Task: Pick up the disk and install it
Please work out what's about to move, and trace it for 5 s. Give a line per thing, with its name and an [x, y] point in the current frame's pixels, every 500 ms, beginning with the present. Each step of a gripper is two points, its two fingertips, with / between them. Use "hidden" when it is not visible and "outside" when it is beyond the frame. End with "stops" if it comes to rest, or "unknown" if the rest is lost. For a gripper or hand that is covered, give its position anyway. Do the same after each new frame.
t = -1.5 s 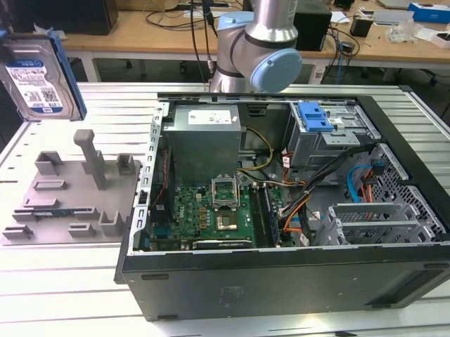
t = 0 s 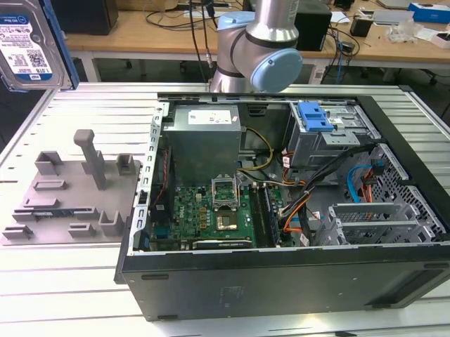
hard disk in blue caddy: [27, 41] [27, 45] [27, 49] [27, 53] [29, 57] [35, 63] [46, 70] [59, 75] [74, 81] [92, 87] [110, 93]
gripper: outside outside outside outside outside outside [11, 39]/[1, 49] [25, 44]/[15, 54] [39, 49]/[30, 60] [56, 55]/[47, 66] [81, 62]/[73, 75]

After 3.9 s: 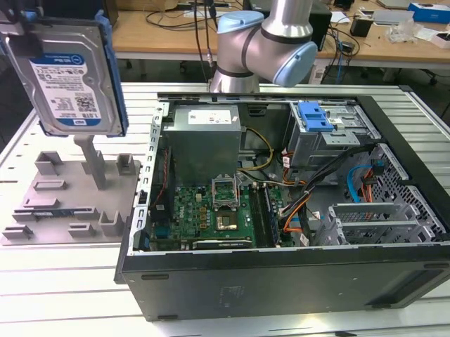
hard disk in blue caddy: [70, 79] [88, 86] [106, 92] [129, 98] [165, 105] [201, 111] [235, 117] [254, 120] [269, 122] [284, 123] [291, 124]
gripper: [36, 48]/[27, 59] [53, 54]/[44, 65] [77, 61]/[69, 73] [96, 66]/[90, 79] [132, 73]/[128, 86] [168, 78]/[166, 93] [210, 84]/[211, 100] [239, 87]/[242, 103] [261, 89]/[266, 105] stops

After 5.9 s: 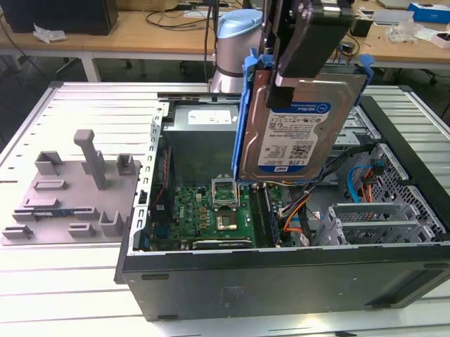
hard disk in blue caddy: [296, 124] [312, 129] [328, 132] [346, 133] [369, 135] [385, 136] [403, 139] [411, 140] [418, 143] [417, 144] [418, 147]
gripper: [268, 89]/[274, 105] [283, 93]/[290, 109] [302, 97]/[310, 114] [320, 98]/[329, 115] [346, 101]/[357, 118] [366, 102]/[378, 119] [382, 104]/[395, 121] [391, 106]/[404, 123] [397, 108]/[411, 125] [397, 111]/[411, 128] [398, 114]/[411, 131]

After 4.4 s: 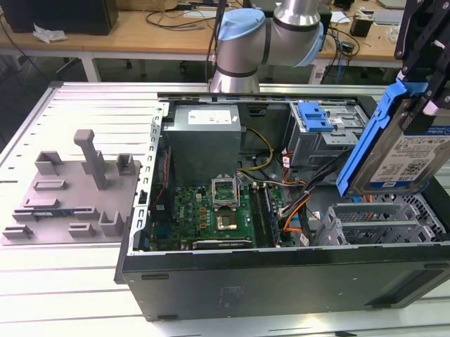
hard disk in blue caddy: [417, 144] [418, 147] [418, 149] [418, 152] [418, 155] [418, 155] [417, 157] [416, 159] [416, 162] [415, 164] [413, 167]
gripper: [397, 111]/[411, 128] [398, 114]/[411, 131] [397, 117]/[410, 134] [397, 120]/[410, 137] [398, 124]/[411, 141] [398, 124]/[411, 141] [398, 125]/[410, 142] [397, 127]/[410, 145] [397, 131]/[410, 148] [397, 133]/[410, 151] [395, 137]/[408, 154]

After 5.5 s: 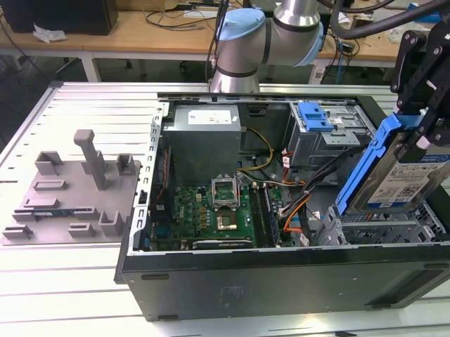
hard disk in blue caddy: [411, 169] [411, 173] [409, 177] [406, 180] [403, 185] [399, 189] [397, 191] [386, 205] [363, 235] stops
gripper: [394, 139]/[406, 157] [394, 144]/[406, 162] [392, 147]/[404, 165] [389, 152]/[400, 170] [386, 157]/[397, 175] [383, 162]/[393, 180] [379, 166]/[390, 184] [377, 170]/[387, 187] [369, 172]/[382, 194] stops

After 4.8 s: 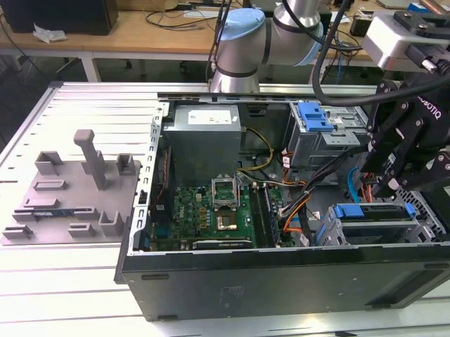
gripper: [368, 172]/[381, 194] [368, 171]/[381, 194] [368, 171]/[381, 194] [363, 163]/[375, 184] [371, 152]/[383, 169] [371, 149]/[382, 165] [367, 141]/[379, 156] [382, 138]/[395, 152] [391, 143]/[405, 155] [378, 137]/[391, 147] [378, 136]/[390, 146]

